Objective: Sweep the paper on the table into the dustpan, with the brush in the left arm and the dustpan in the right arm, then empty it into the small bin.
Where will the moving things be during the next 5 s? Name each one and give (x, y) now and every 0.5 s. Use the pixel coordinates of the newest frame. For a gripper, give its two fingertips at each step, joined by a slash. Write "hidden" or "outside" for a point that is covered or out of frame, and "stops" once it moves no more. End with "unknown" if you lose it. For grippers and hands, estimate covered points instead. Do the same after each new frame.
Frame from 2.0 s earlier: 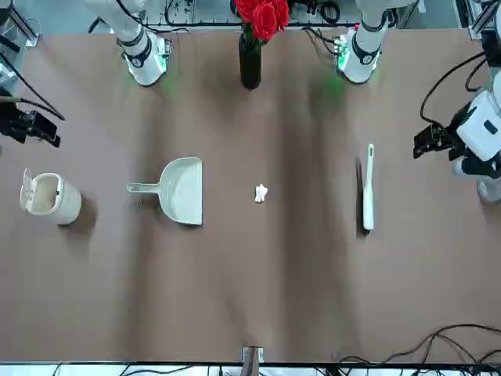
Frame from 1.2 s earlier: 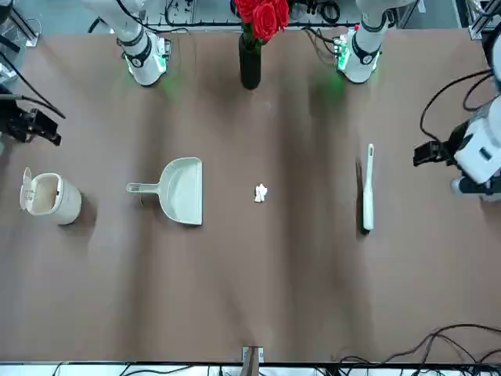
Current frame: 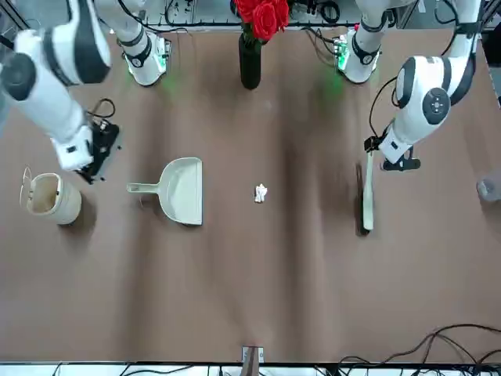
pale green dustpan: (177, 190) (177, 190) (177, 190) (177, 190) (177, 190) (177, 190) (178, 194) (186, 195) (199, 195) (211, 195) (218, 197)
pale hand brush with black bristles: (367, 193) (367, 193) (367, 193) (367, 193) (367, 193) (373, 197) (339, 194) (314, 189) (293, 182) (276, 177) (271, 183)
left gripper: (120, 148)/(102, 180) (138, 157)/(124, 181) (142, 172)/(130, 196) (144, 179)/(135, 203) (146, 183)/(139, 207) (145, 187)/(141, 199) (147, 188)/(143, 198) (156, 188)/(152, 197) (169, 187)/(166, 196) (181, 186)/(178, 196) (188, 190)/(186, 200)
right gripper: (366, 151)/(388, 154) (359, 161)/(380, 164) (362, 162)/(377, 164) (366, 161)/(373, 163) (366, 161)/(373, 163) (367, 163)/(375, 164) (335, 160)/(343, 161) (311, 156)/(318, 157) (291, 152)/(299, 153) (273, 150)/(281, 151) (267, 155)/(275, 156)

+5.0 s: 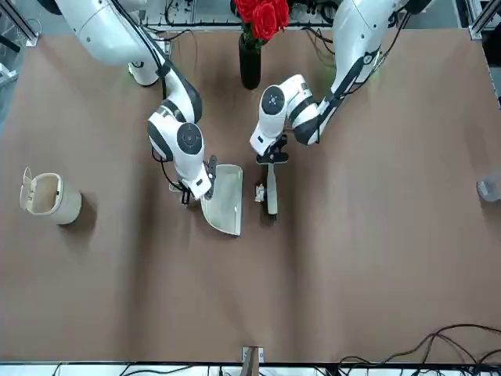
pale green dustpan: (218, 197) (221, 197) (222, 197) (222, 197) (221, 197) (220, 198) (219, 200) (218, 202) (196, 210) (157, 231) (110, 246)
pale hand brush with black bristles: (271, 183) (263, 179) (254, 175) (244, 178) (260, 190) (288, 198) (333, 198) (379, 199) (393, 184) (388, 188) (388, 190)
crumpled white paper: (260, 193) (253, 193) (244, 193) (234, 196) (233, 197) (231, 198) (230, 200) (229, 202) (208, 211) (166, 230) (118, 246)
left gripper: (188, 190)/(186, 200) (191, 190)/(189, 201) (193, 190)/(191, 201) (193, 190)/(191, 201) (192, 191)/(190, 201) (190, 193)/(188, 203) (187, 197)/(184, 207) (184, 201)/(181, 211) (161, 198)/(157, 207) (129, 195)/(124, 202) (100, 195)/(94, 201)
right gripper: (267, 155)/(275, 156) (259, 153)/(267, 154) (250, 150)/(258, 151) (241, 152)/(249, 153) (256, 163)/(264, 164) (283, 169)/(291, 170) (329, 166)/(337, 167) (375, 163)/(384, 164) (389, 150)/(398, 150) (384, 153)/(392, 154) (383, 155)/(392, 156)

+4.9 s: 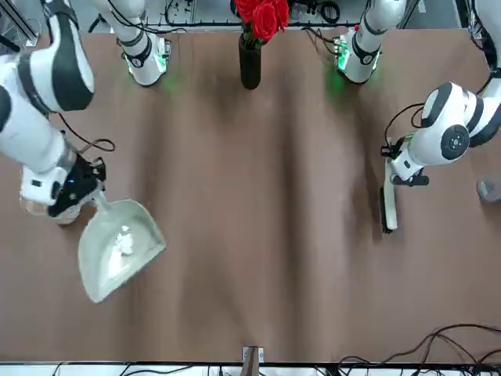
pale green dustpan: (116, 244) (88, 253) (60, 263) (53, 266) (61, 262) (61, 249) (56, 229) (54, 209) (50, 202) (44, 198) (40, 199)
crumpled white paper: (124, 244) (95, 255) (67, 266) (58, 267) (67, 256) (63, 235) (54, 209) (52, 193) hidden hidden hidden
left gripper: (102, 193)/(95, 200) (95, 199)/(89, 205) (87, 204)/(83, 210) (91, 210)/(86, 216) (101, 212)/(96, 218) (96, 206)/(92, 211) (83, 191)/(80, 198) (75, 177)/(71, 183) (66, 171)/(62, 176) (55, 167)/(52, 173) (46, 167)/(43, 174)
right gripper: (384, 155)/(392, 156) (381, 157)/(390, 158) (379, 158)/(387, 159) (378, 159)/(386, 160) (376, 160)/(388, 162) (386, 165)/(408, 167) (405, 174)/(435, 175) (408, 178)/(441, 178) (397, 173)/(431, 173) (404, 166)/(439, 166) (402, 167)/(436, 167)

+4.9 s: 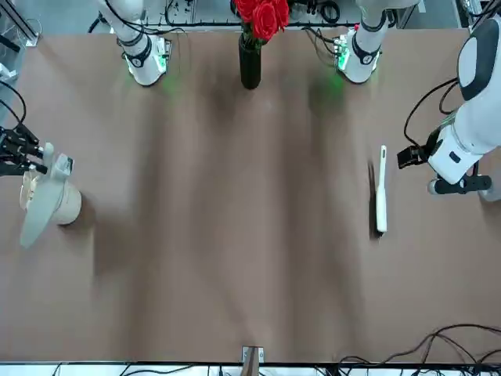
pale green dustpan: (41, 200) (35, 198) (33, 202) (45, 204) (56, 205) (71, 214) (97, 222) (133, 223) (161, 214) (178, 198) (186, 186)
left gripper: (48, 168)/(45, 174) (38, 167)/(35, 173) (30, 171)/(27, 177) (45, 168)/(43, 174) (60, 164)/(58, 172) (80, 162)/(78, 169) (104, 162)/(102, 170) (124, 169)/(119, 176) (139, 178)/(133, 185) (149, 182)/(144, 192) (154, 181)/(150, 192)
right gripper: (399, 168)/(434, 168) (411, 167)/(445, 164) (427, 160)/(464, 159) (431, 158)/(468, 157) (435, 155)/(472, 154) stops

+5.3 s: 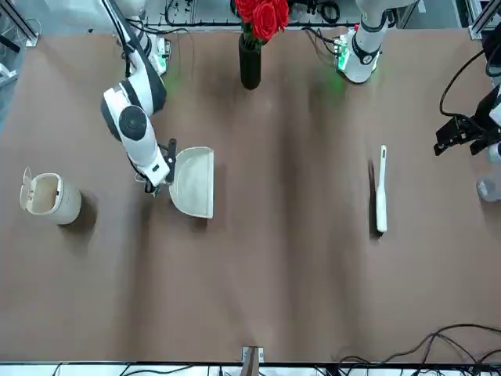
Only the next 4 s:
pale green dustpan: (188, 181) (187, 186) (188, 188) stops
left gripper: (156, 179)/(153, 190) (156, 183)/(153, 193) (157, 184)/(153, 196) (157, 186)/(153, 199) (144, 173)/(131, 201) (132, 160)/(108, 203) (85, 172)/(57, 190) (58, 150)/(23, 155) (53, 134)/(16, 137)

